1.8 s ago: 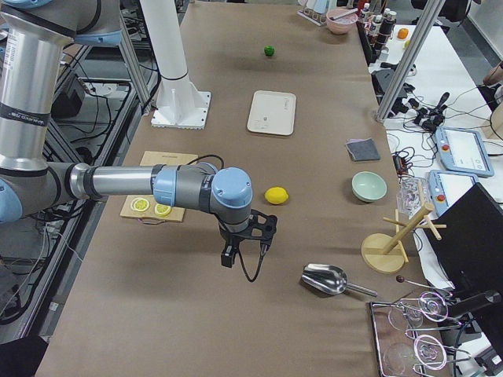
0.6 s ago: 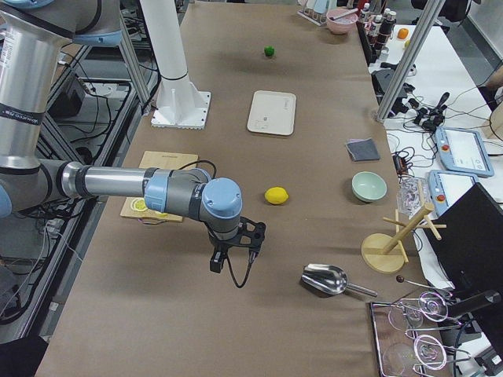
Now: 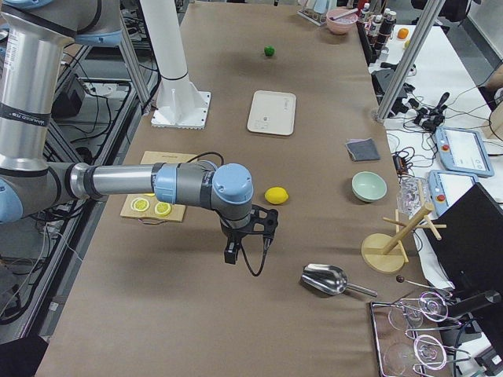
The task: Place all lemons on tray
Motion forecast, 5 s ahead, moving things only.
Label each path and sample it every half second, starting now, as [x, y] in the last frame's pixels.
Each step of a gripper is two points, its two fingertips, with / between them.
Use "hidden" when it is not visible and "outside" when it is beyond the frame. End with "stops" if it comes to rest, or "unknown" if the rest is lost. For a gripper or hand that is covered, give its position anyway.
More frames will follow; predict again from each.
green lime: [269, 51] [269, 51] [269, 51] [269, 51] [269, 51] [269, 51] [269, 51] [268, 50] [267, 50] [275, 52] [274, 66]
robot's left gripper: outside/[274, 5] [275, 11]/[276, 19] [272, 25]/[274, 32] [271, 32]/[272, 40] [268, 39]/[269, 47] [266, 44]/[268, 52] [266, 47]/[268, 53] [266, 48]/[267, 53] [265, 47]/[266, 52] [272, 49]/[274, 55] [267, 63]/[270, 71]
robot's right gripper: [241, 230]/[234, 258] [250, 225]/[245, 253] [261, 213]/[258, 240] [268, 203]/[267, 228] [275, 188]/[275, 211] [279, 181]/[282, 200] [282, 183]/[285, 201] [280, 186]/[283, 204] [281, 185]/[284, 203] [279, 186]/[282, 205] [275, 186]/[277, 203]

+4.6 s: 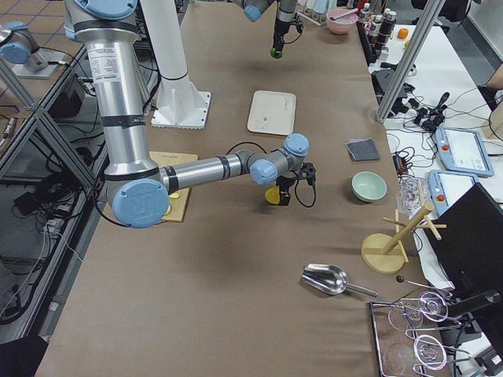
yellow lemon: [276, 196] [282, 189] [288, 183] [292, 171] [291, 140] [288, 118] [281, 118] [273, 117] stops
green lime: [276, 53] [274, 68] [272, 83] [270, 94] hidden hidden hidden hidden hidden [270, 99] [270, 99]
robot's left gripper: [273, 50]/[274, 56] [266, 66]/[269, 73] [264, 84]/[268, 91] [266, 93]/[270, 100] [267, 84]/[273, 95] [269, 62]/[272, 72] [271, 43]/[271, 52] [270, 26]/[268, 34] [270, 11]/[267, 17] outside/[270, 4] outside
robot's right gripper: [278, 186]/[281, 204] [274, 187]/[276, 203] [279, 187]/[280, 200] [293, 165]/[294, 178] [296, 130]/[297, 143] [284, 112]/[284, 124] [272, 109]/[273, 120] [271, 107]/[272, 120] [290, 112]/[290, 128] [315, 153]/[318, 171] [297, 204]/[302, 226]

